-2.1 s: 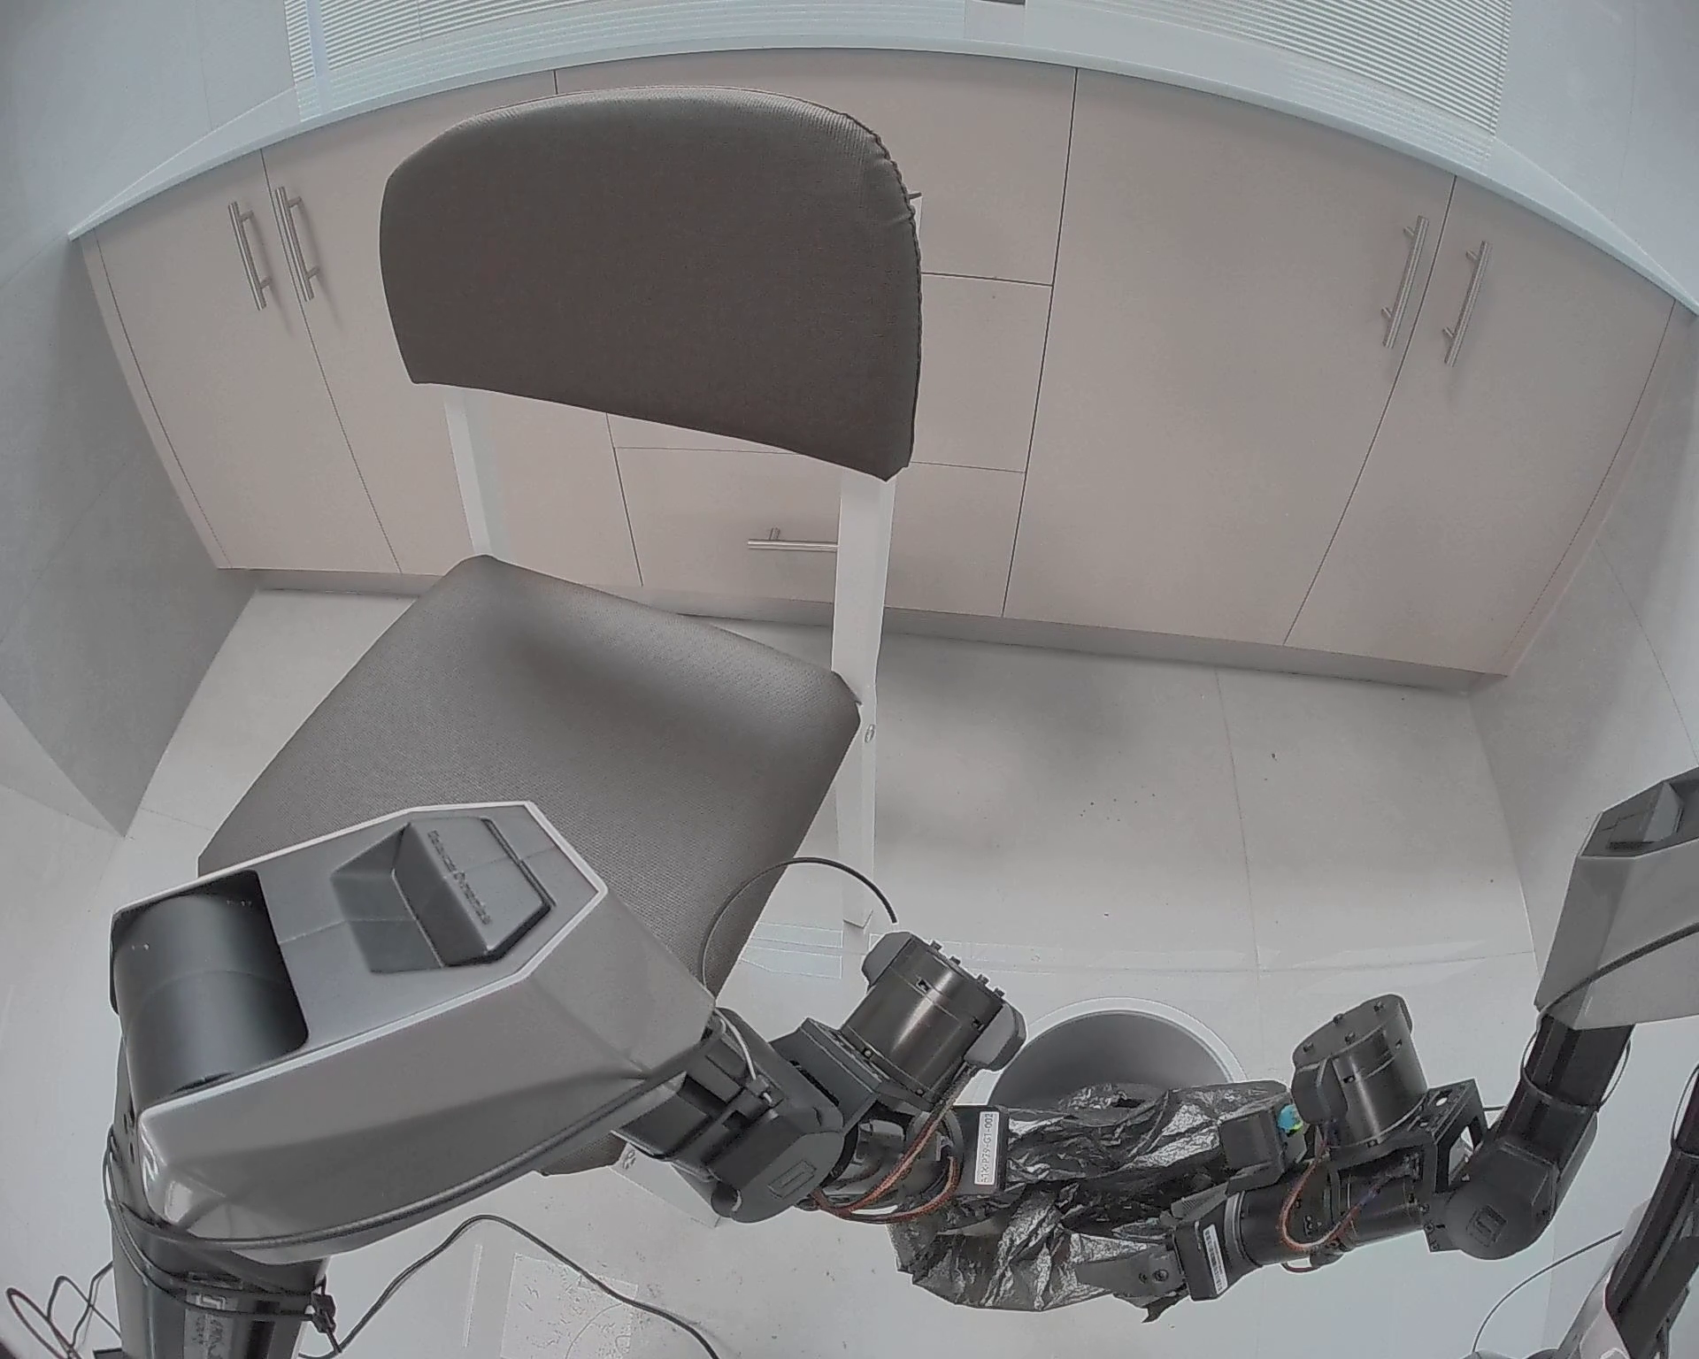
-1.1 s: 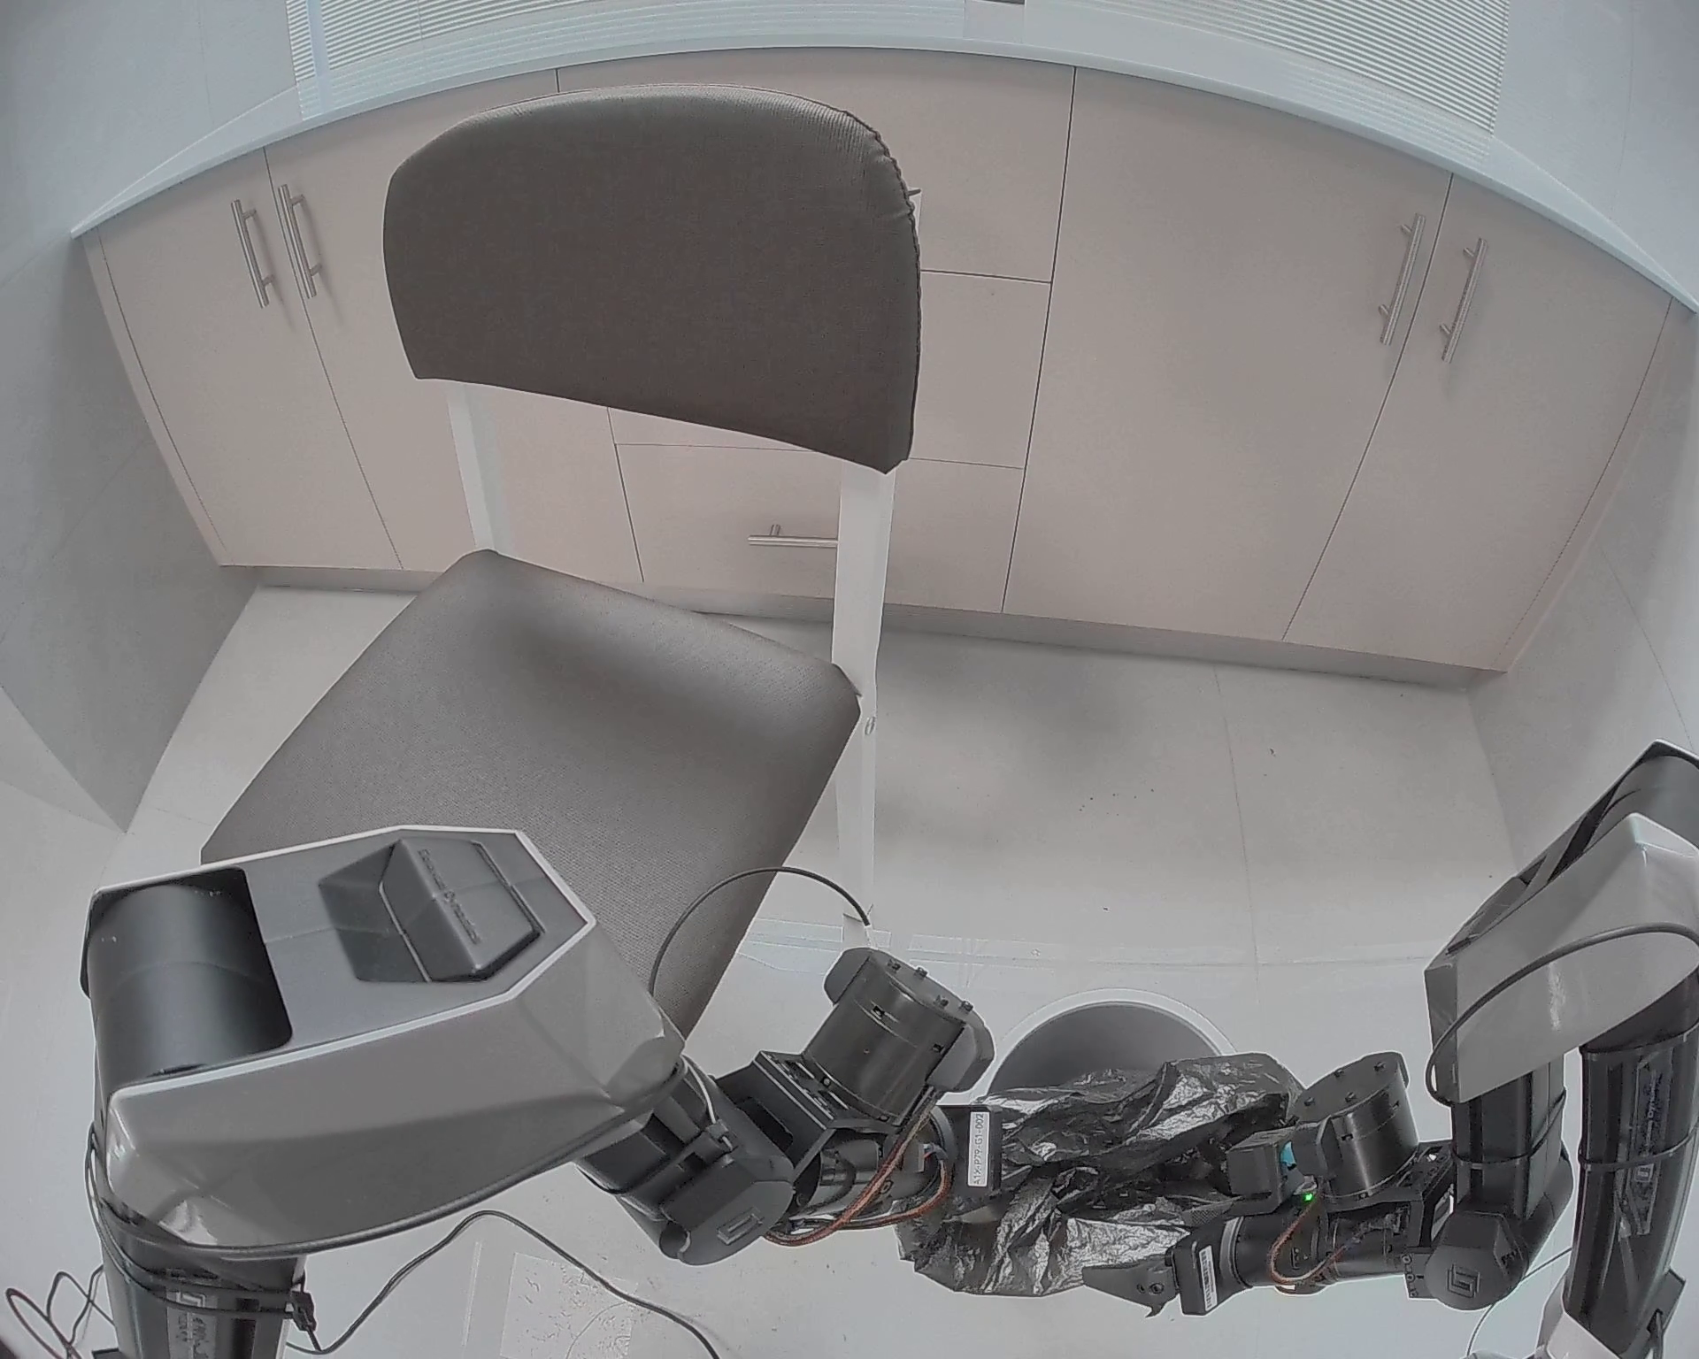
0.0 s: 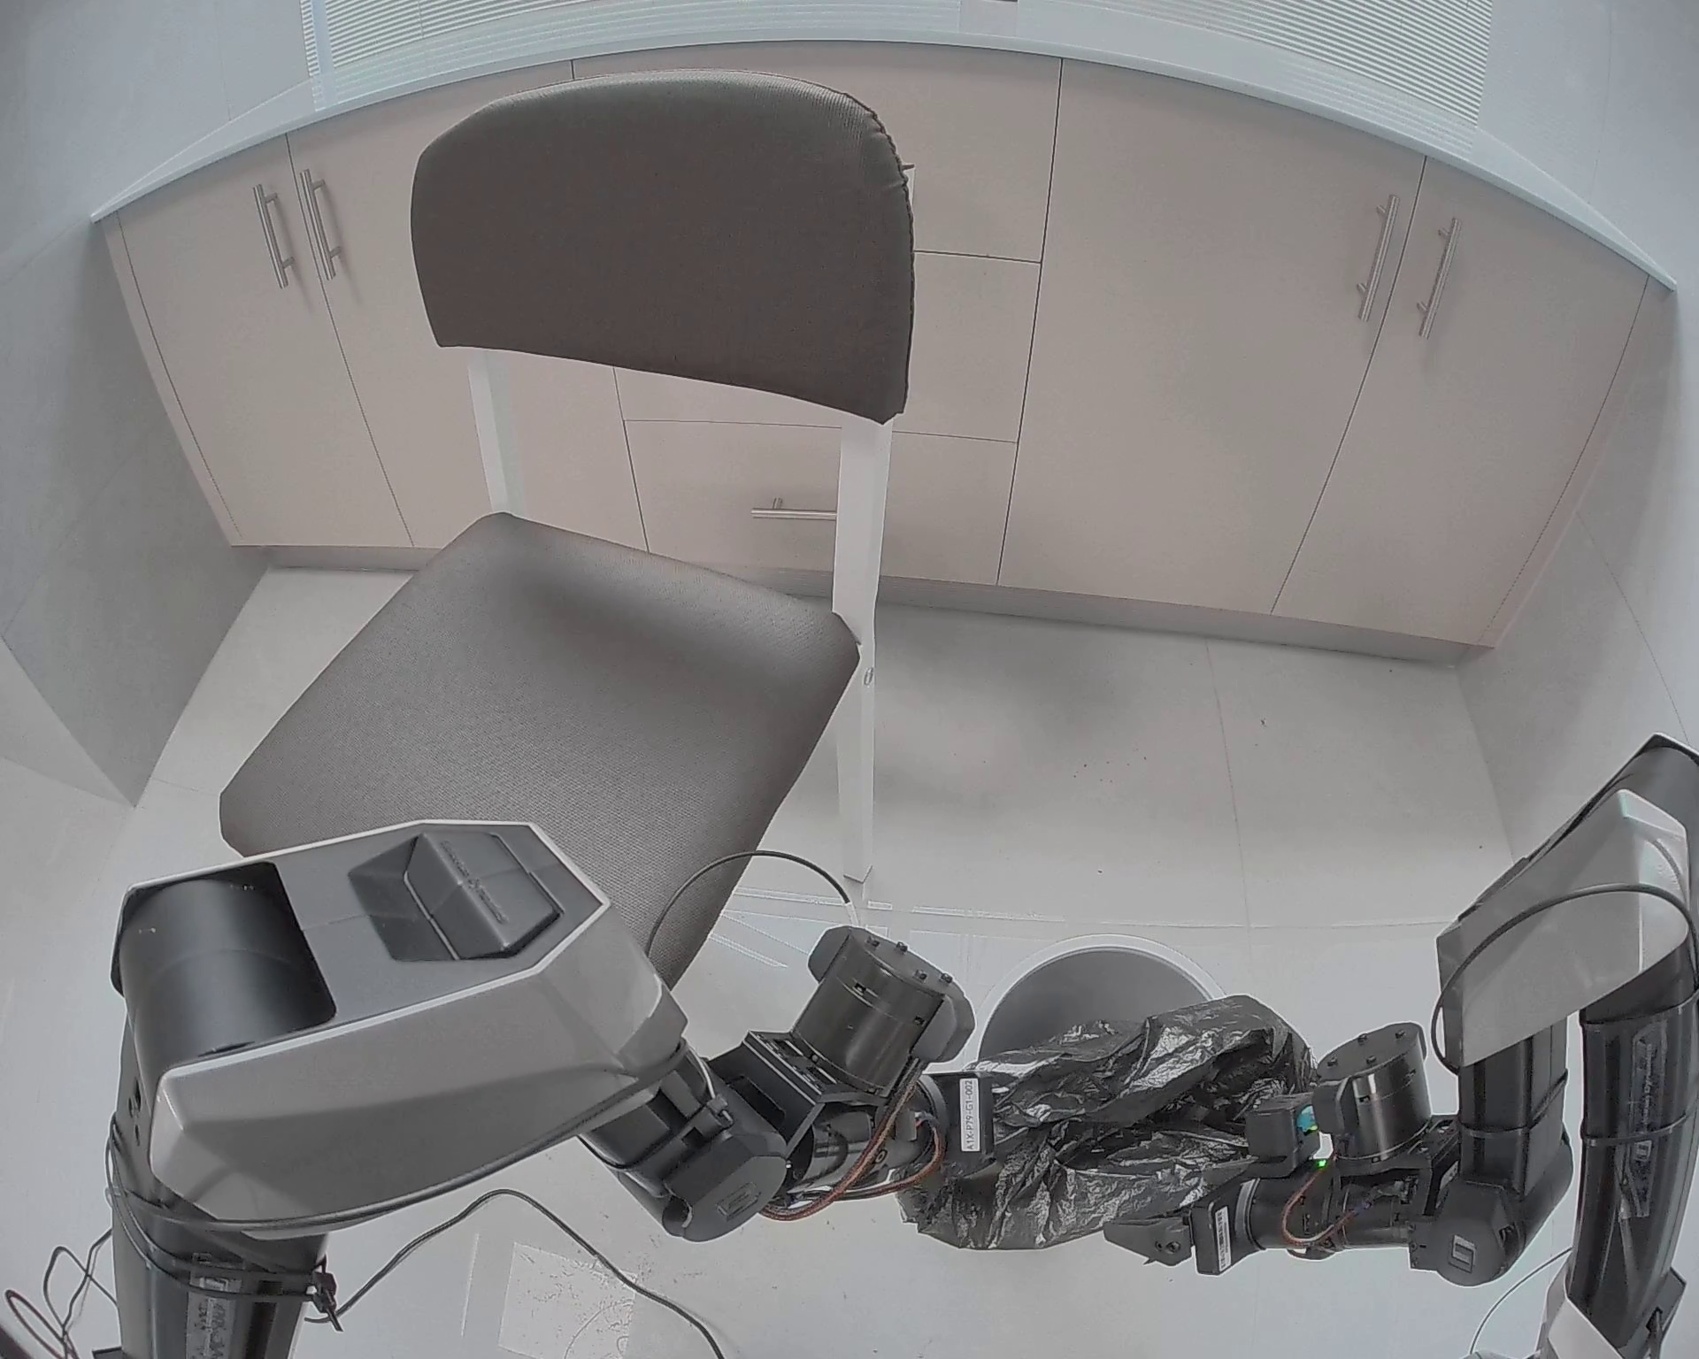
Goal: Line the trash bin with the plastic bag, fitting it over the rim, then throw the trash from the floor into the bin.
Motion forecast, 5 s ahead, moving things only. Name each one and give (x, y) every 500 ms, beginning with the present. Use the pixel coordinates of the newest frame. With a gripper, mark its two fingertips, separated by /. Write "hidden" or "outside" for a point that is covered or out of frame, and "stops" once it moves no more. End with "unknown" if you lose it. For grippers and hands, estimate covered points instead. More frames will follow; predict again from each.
black plastic trash bag: (1107, 1123) (1103, 1124) (1102, 1127) (1110, 1129) (1105, 1118) (1101, 1103) (1106, 1094) (1112, 1086) stops
robot's left gripper: (957, 1106)/(963, 1106) (956, 1108)/(962, 1107) (954, 1109)/(960, 1108) (954, 1111)/(960, 1110) (955, 1097)/(962, 1097) (975, 1038)/(981, 1037) (989, 1000)/(995, 998) stops
robot's right gripper: (1114, 1227)/(1208, 1175) (1091, 1195)/(1183, 1146) (1115, 1240)/(1210, 1189) (1131, 1274)/(1229, 1220) (1117, 1202)/(1219, 1141) (1153, 1063)/(1259, 1015) (1155, 976)/(1260, 937) (1129, 950)/(1232, 915) (1118, 939)/(1220, 906) (1109, 933)/(1209, 903) (1077, 971)/(1181, 933)

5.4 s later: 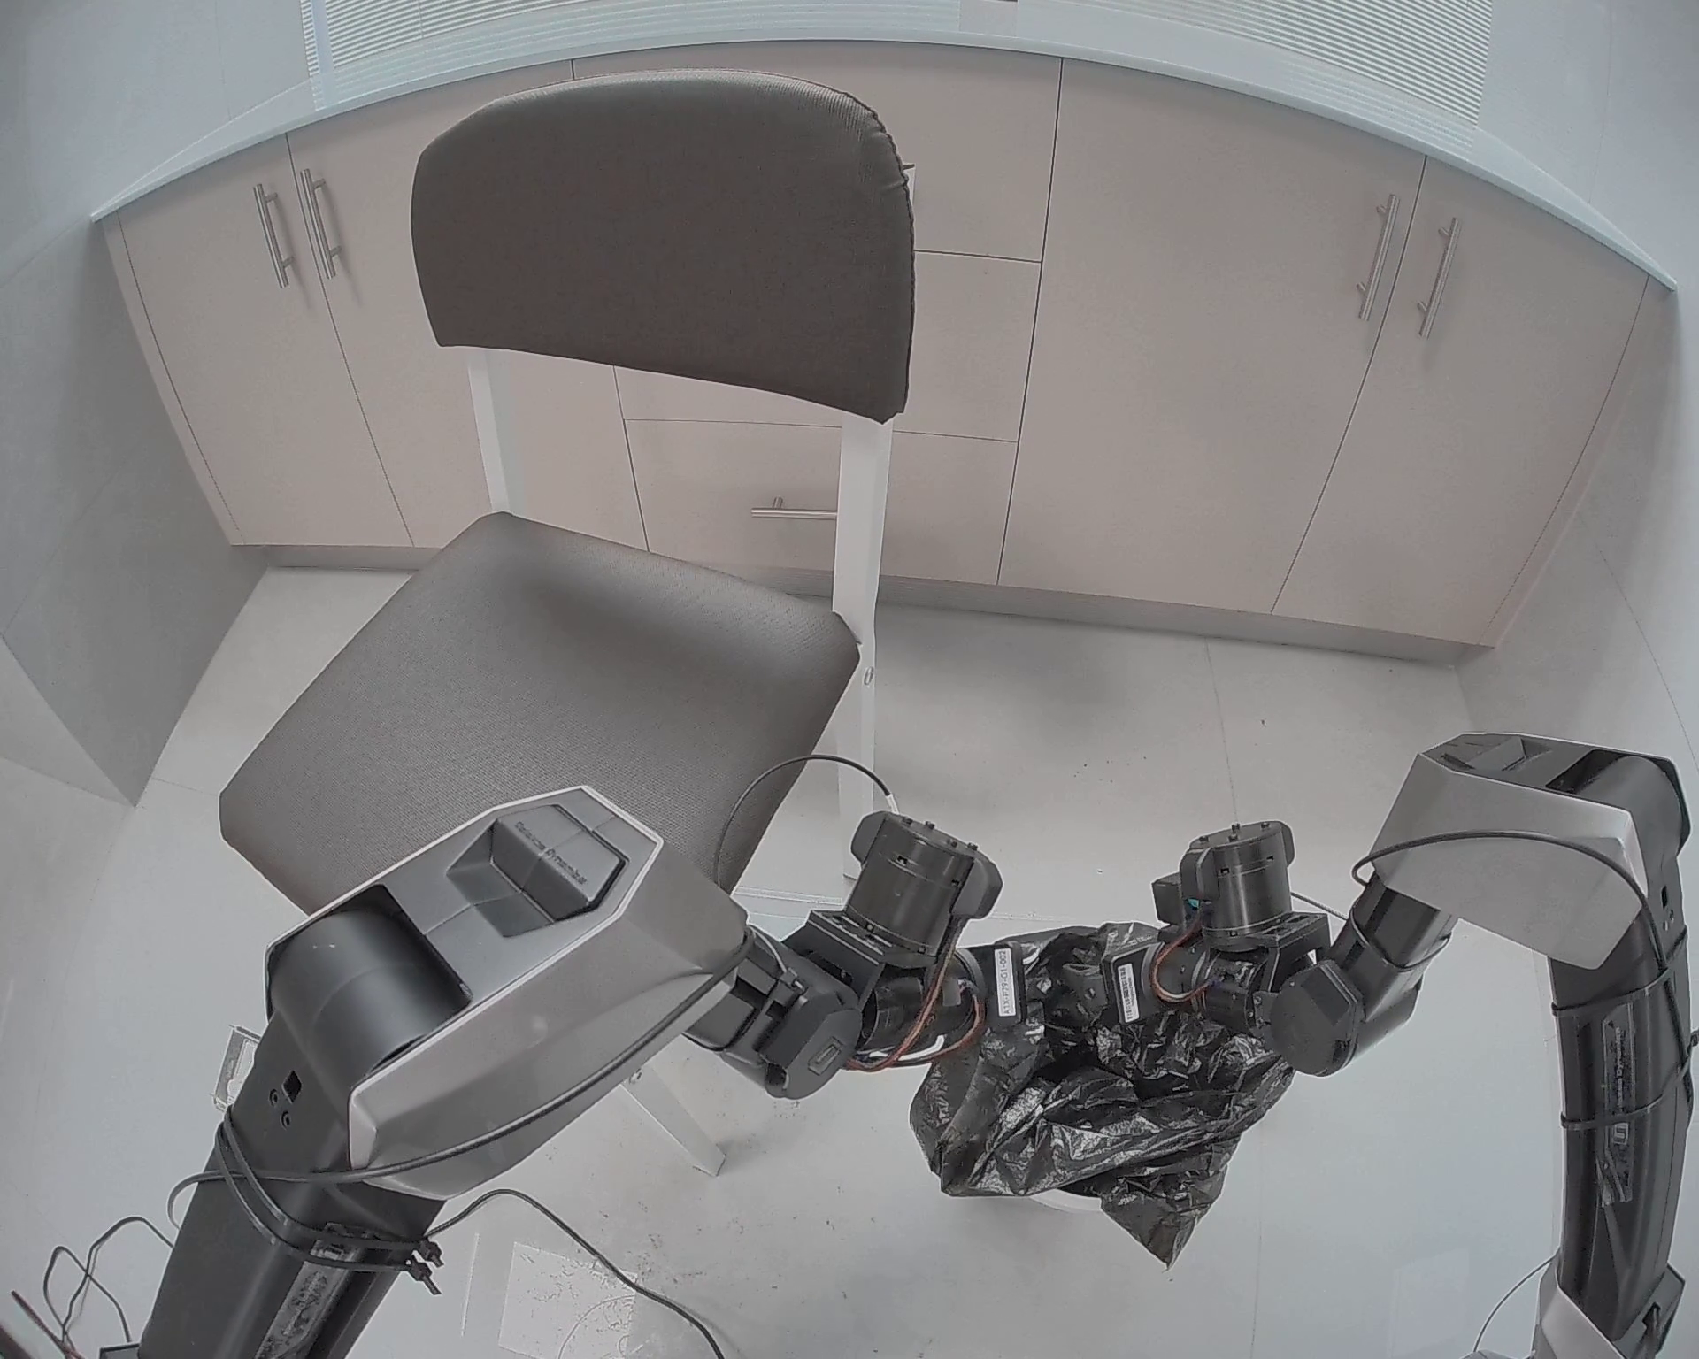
robot's left gripper: (989, 982)/(995, 981) (991, 956)/(997, 955) (956, 968)/(1030, 962) (865, 969)/(988, 976) (835, 1008)/(958, 1018) (829, 997)/(950, 996) stops
robot's right gripper: (1075, 963)/(1179, 926) (1072, 949)/(1176, 915) (1070, 946)/(1173, 913) (1071, 945)/(1174, 912) (1078, 944)/(1181, 912) (1100, 950)/(1205, 916) (1149, 968)/(1254, 934) (1188, 950)/(1290, 924) (1193, 920)/(1292, 899) (1205, 938)/(1301, 916) (1214, 955)/(1308, 932)

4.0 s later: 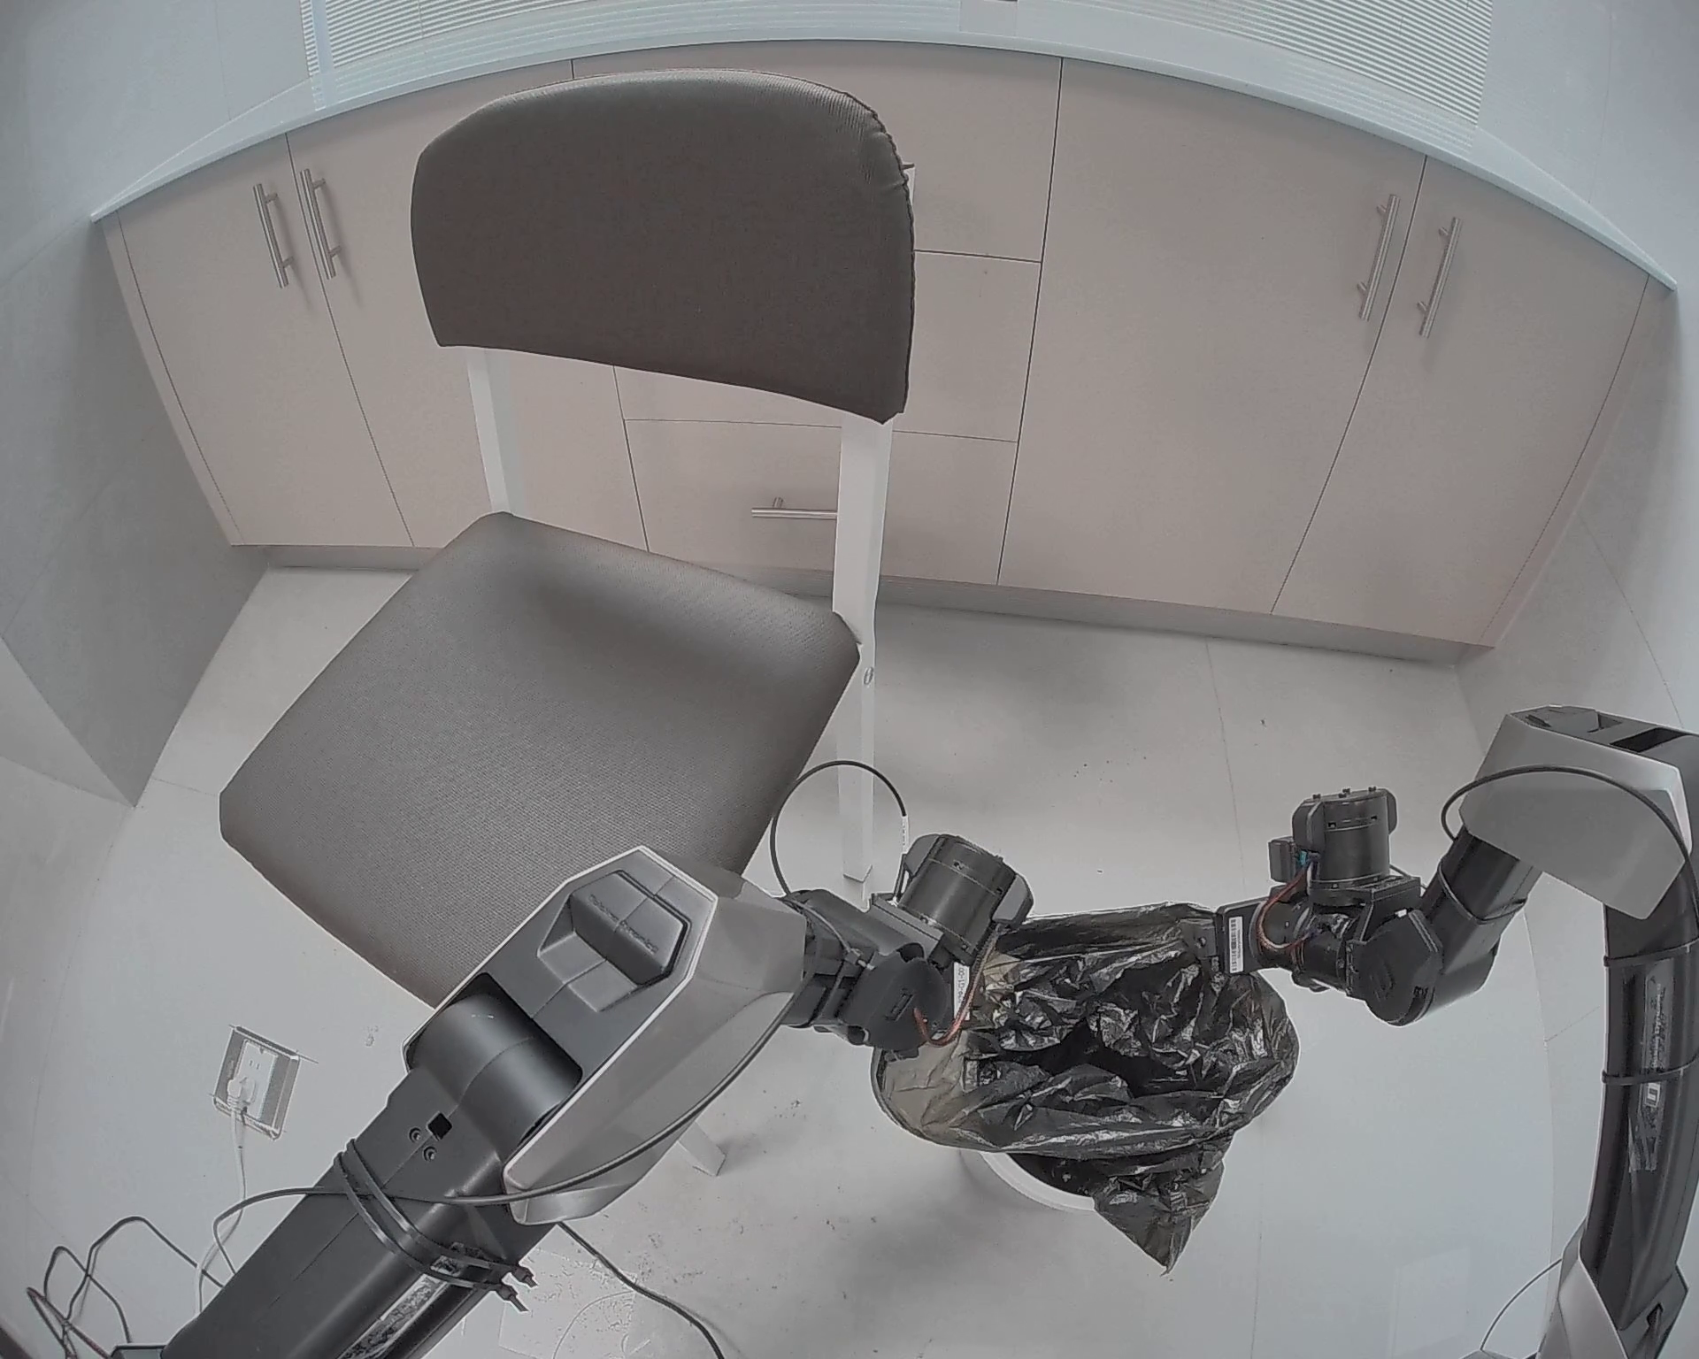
robot's right gripper: (1193, 920)/(1292, 899) (1205, 938)/(1301, 916) (1214, 955)/(1308, 932) (1205, 1000)/(1301, 967) (1218, 1093)/(1314, 1053) (1235, 1176)/(1331, 1129) (1228, 1225)/(1322, 1170) (1204, 1252)/(1286, 1181) (1201, 1235)/(1284, 1163) (1148, 1177)/(1241, 1099) (1122, 1201)/(1219, 1112)

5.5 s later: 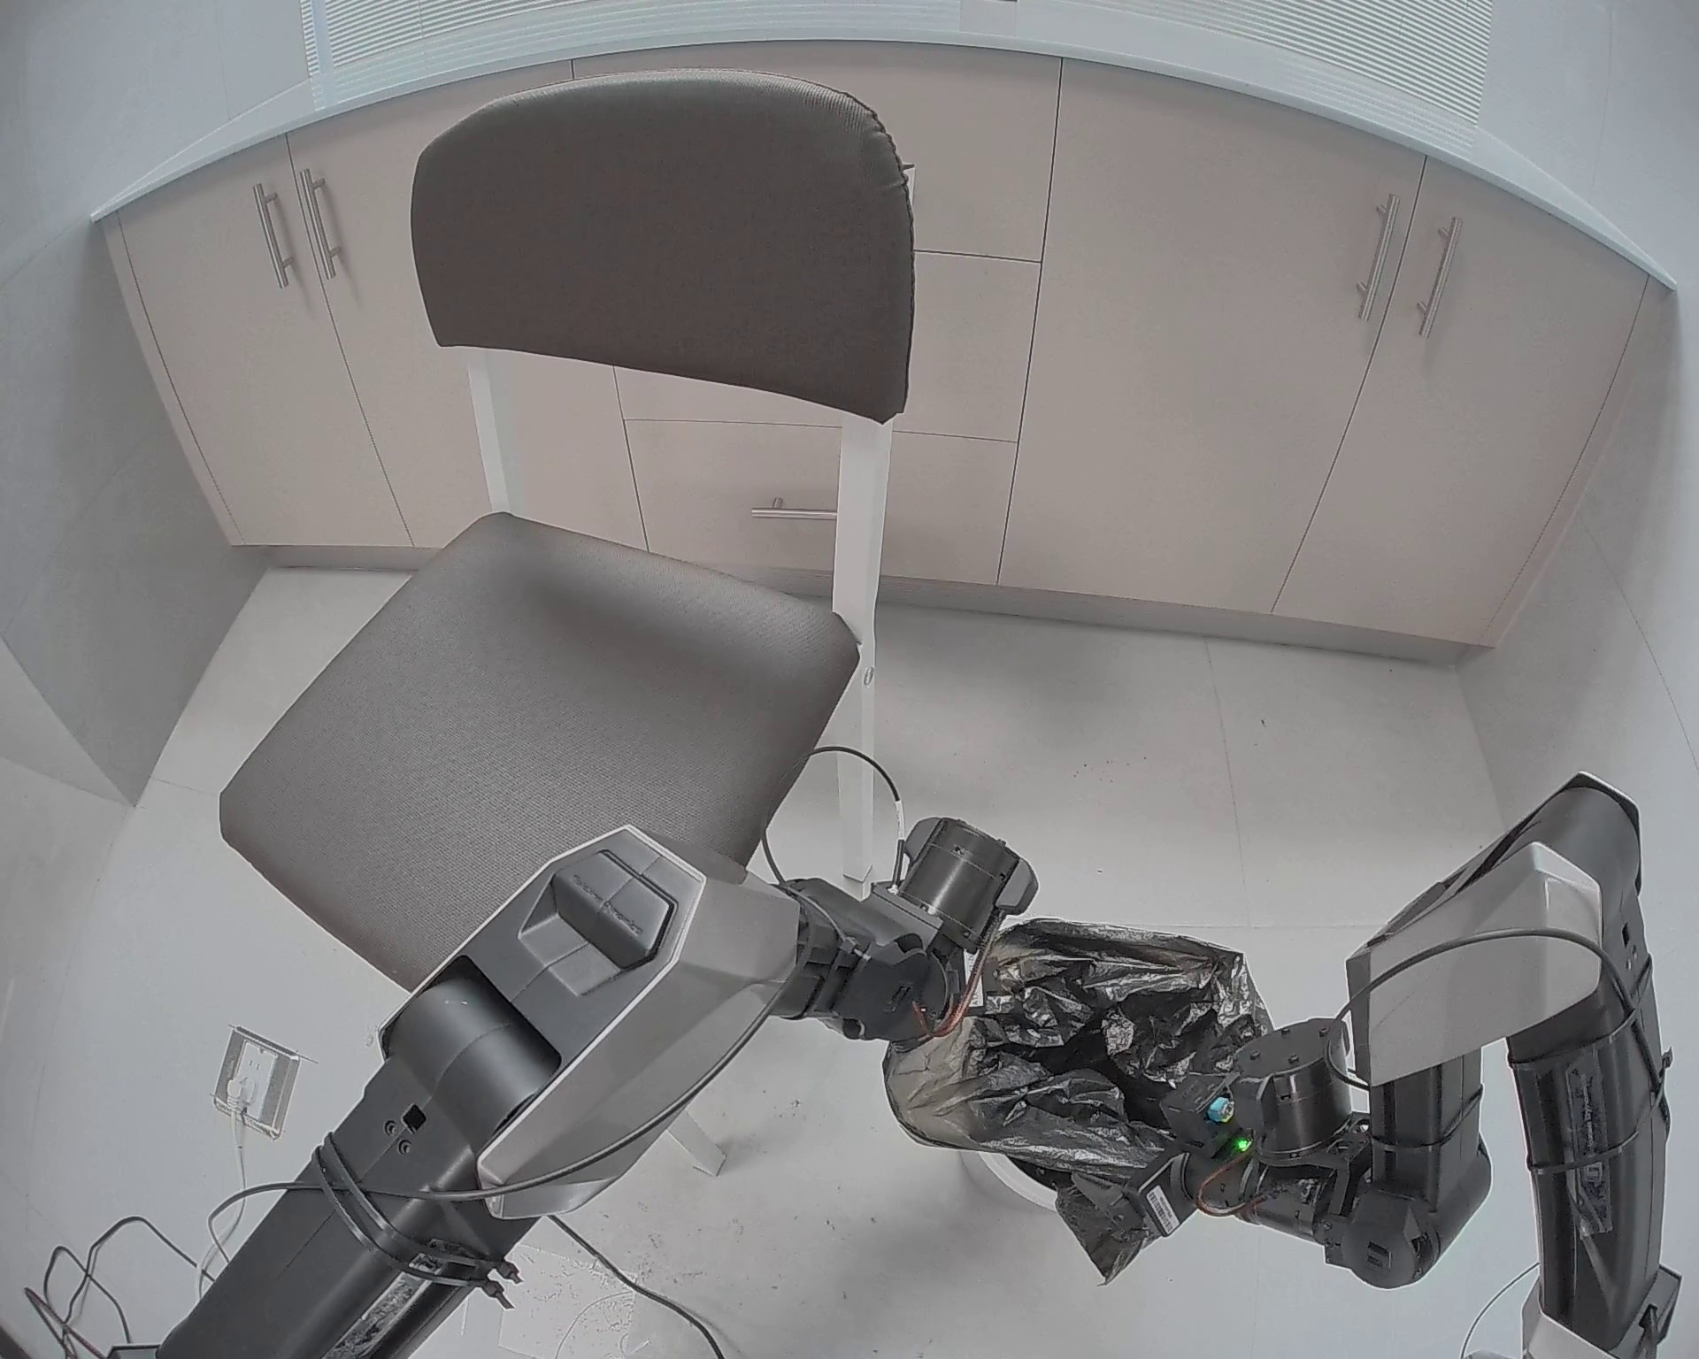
robot's right gripper: (1086, 1174)/(1181, 1087) (1084, 1168)/(1147, 1107) (1120, 1152)/(1124, 1148) (1129, 1255)/(1133, 1251) (1132, 1241)/(1136, 1236) (1057, 1231)/(1145, 1128) (1052, 1180)/(1143, 1091) (1054, 1174)/(1145, 1087) (1103, 1134)/(1110, 1127) (1113, 1172)/(1117, 1168) (1116, 1224)/(1120, 1220)

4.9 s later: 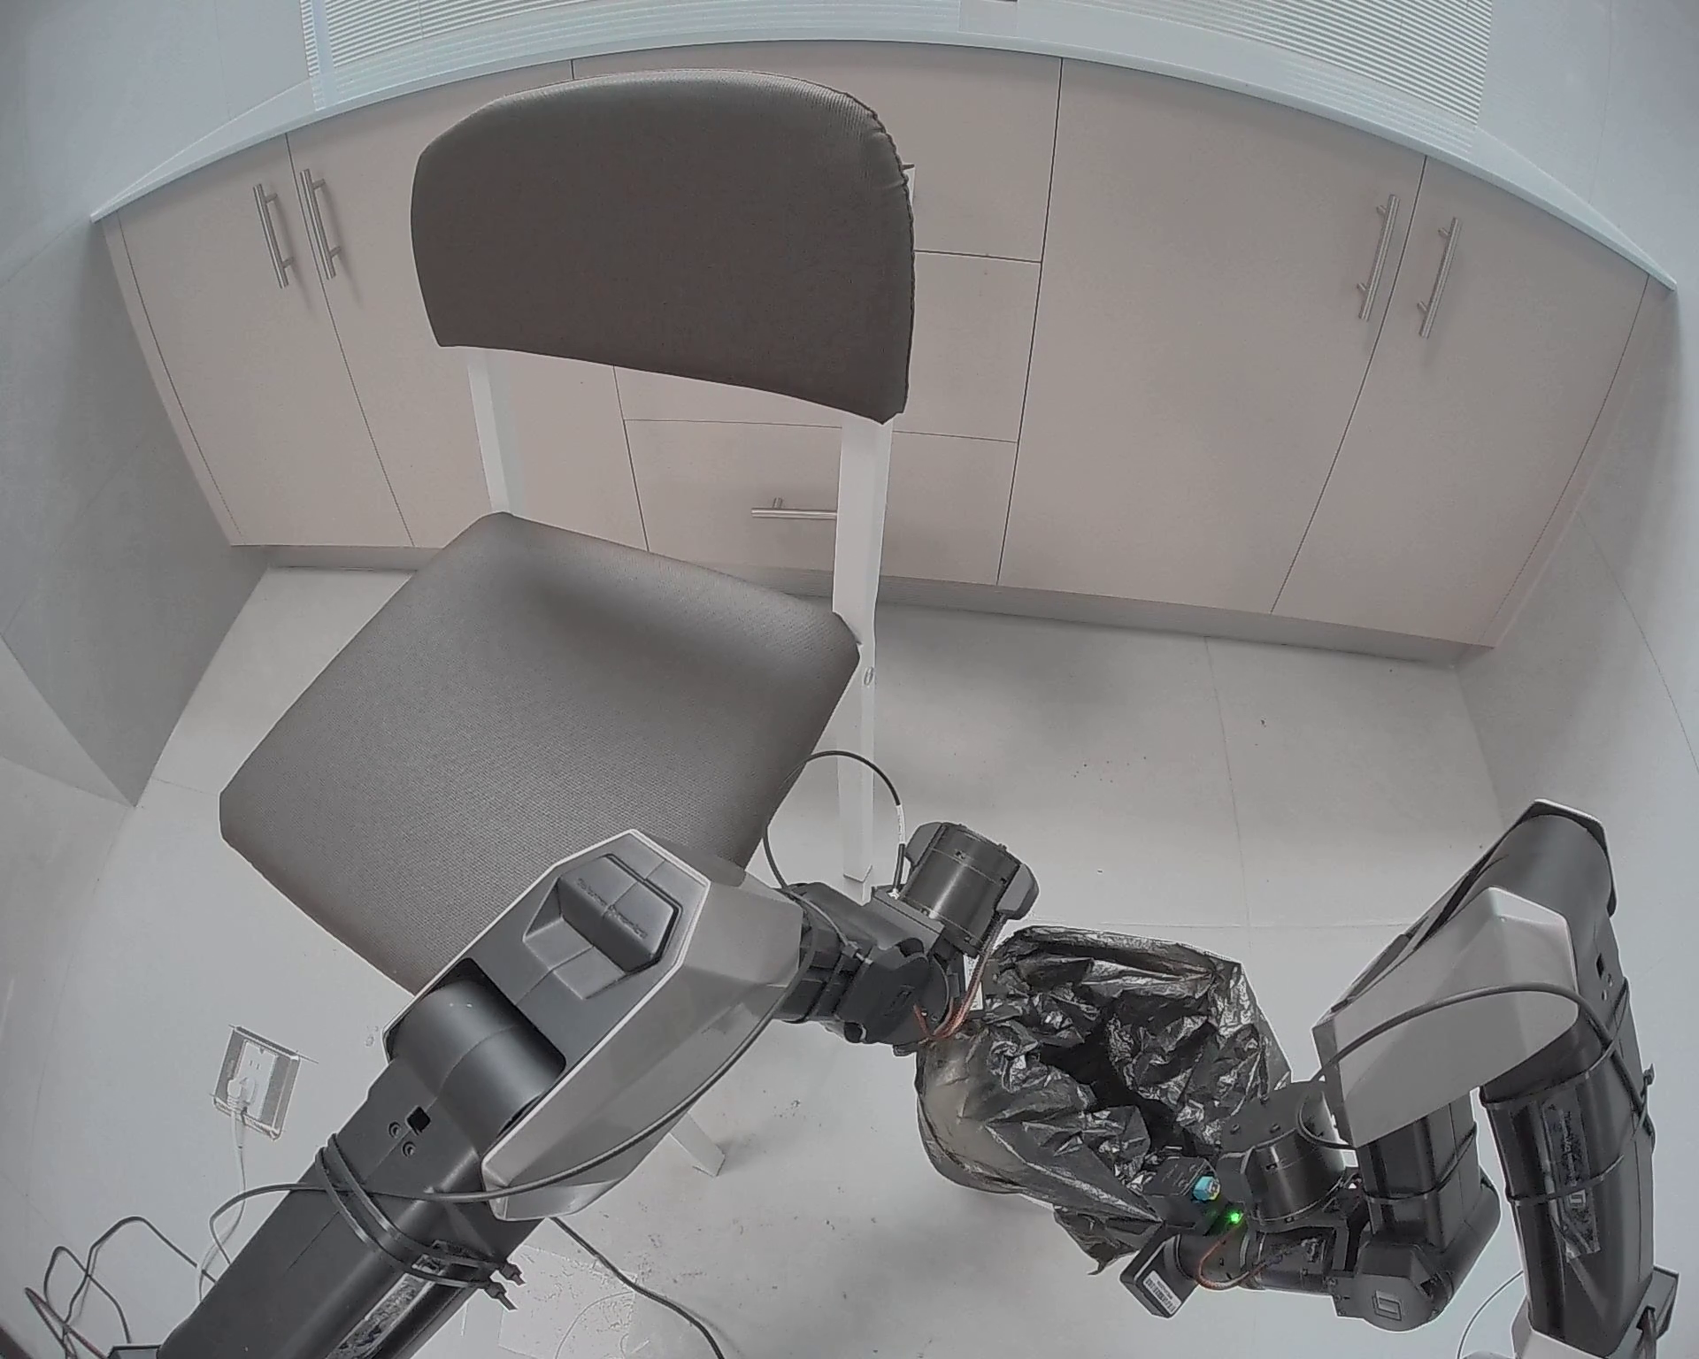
robot's left gripper: (847, 991)/(970, 980) (847, 992)/(970, 980) (847, 992)/(969, 981) (847, 991)/(969, 980) (847, 992)/(969, 981) (847, 993)/(969, 982) (856, 999)/(979, 989) (896, 1018)/(1022, 1015) (901, 1022)/(1028, 1028) stops
robot's right gripper: (1116, 1222)/(1119, 1217) (1123, 1257)/(1126, 1253) (1115, 1278)/(1118, 1273) (1103, 1301)/(1128, 1264) (1099, 1306)/(1183, 1206) (1188, 1112)/(1304, 1046) (1193, 1044)/(1305, 1000) (1222, 1040)/(1330, 1004) (1270, 1002)/(1377, 976) (1286, 979)/(1389, 960) (1279, 1000)/(1379, 979)

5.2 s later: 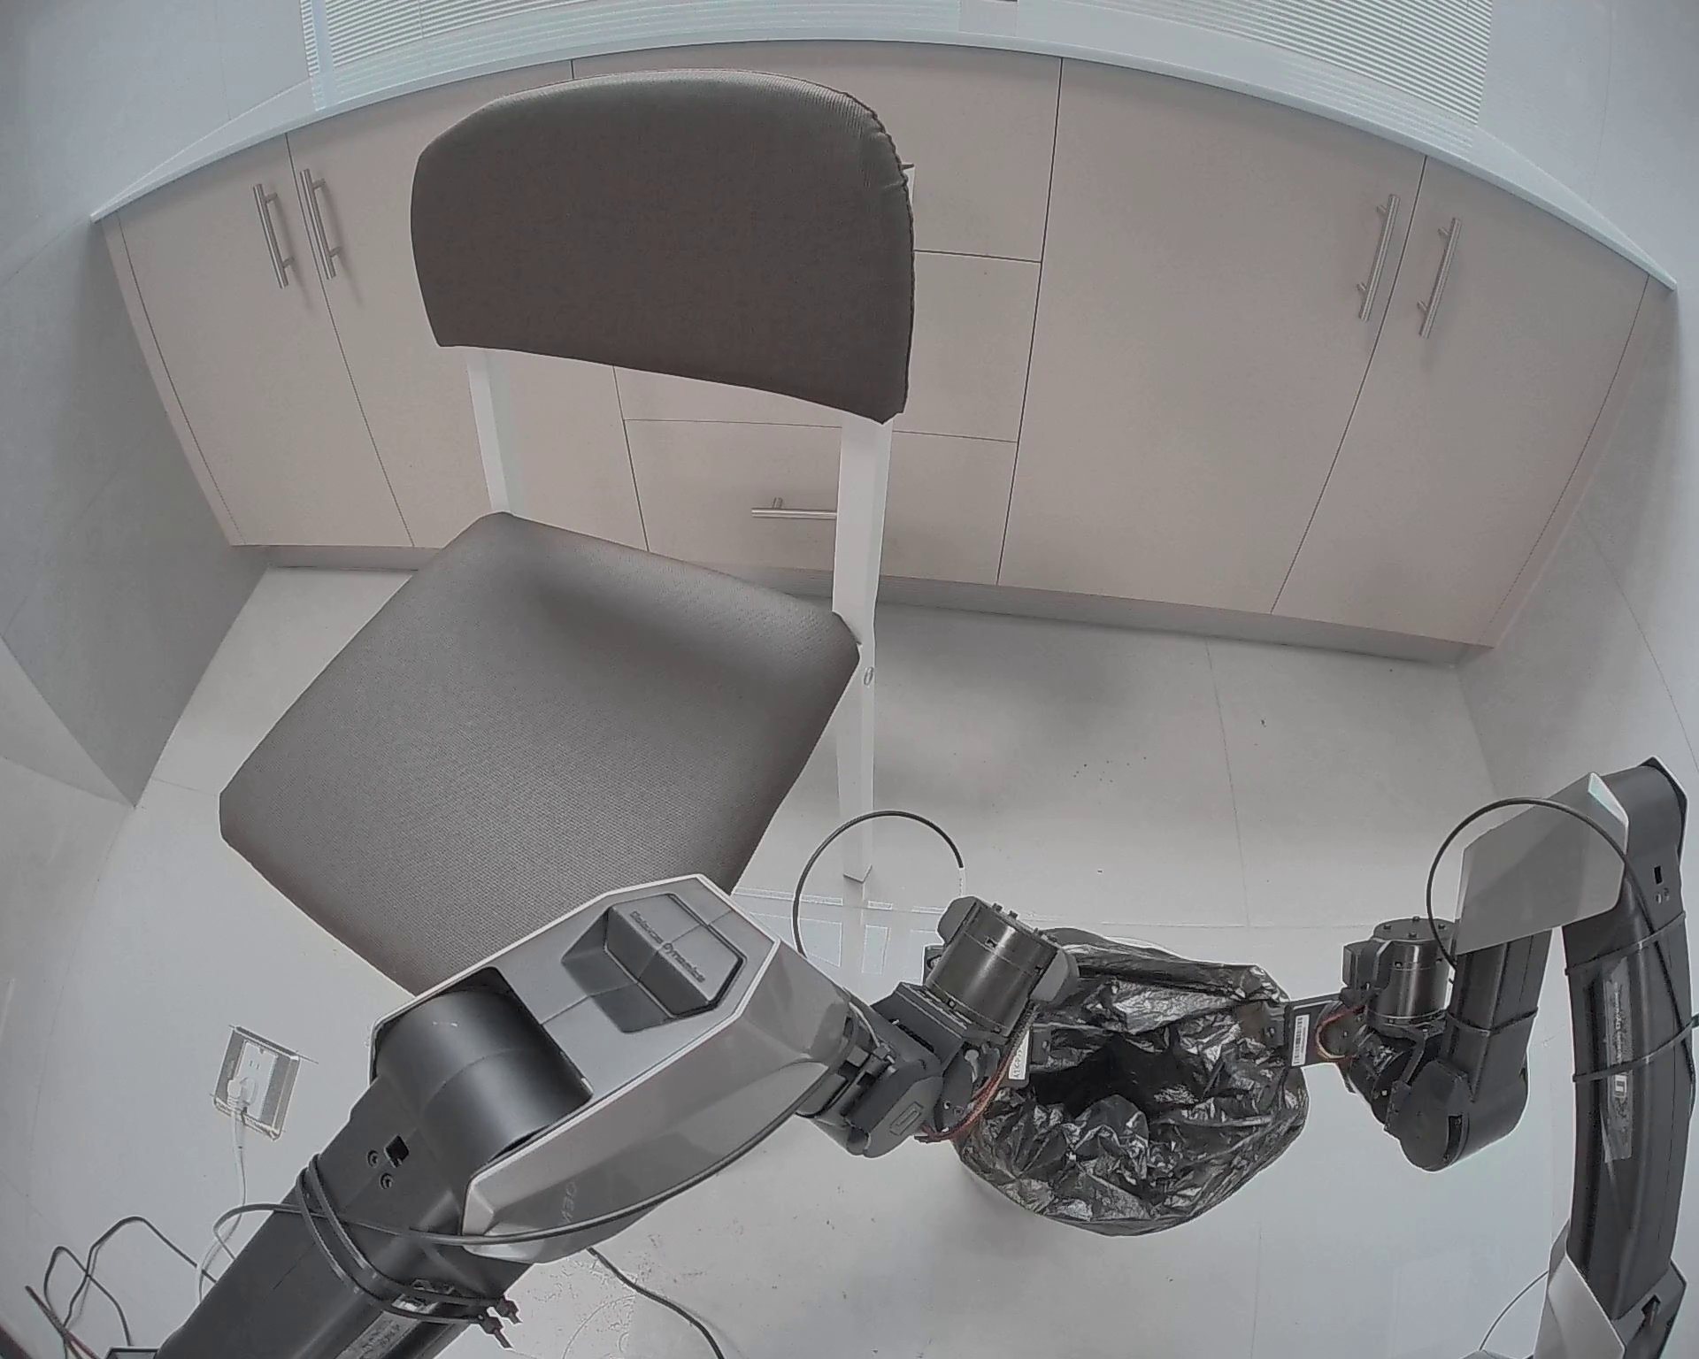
robot's right gripper: (1274, 999)/(1375, 980) (1244, 1039)/(1345, 1011) (1280, 1107)/(1377, 1085) (1299, 1067)/(1393, 1053) (1295, 1057)/(1388, 1045) (1278, 987)/(1380, 963) (1185, 995)/(1285, 967) (1162, 959)/(1262, 936) (1176, 912)/(1274, 895) (1190, 900)/(1285, 888) (1211, 912)/(1303, 902)

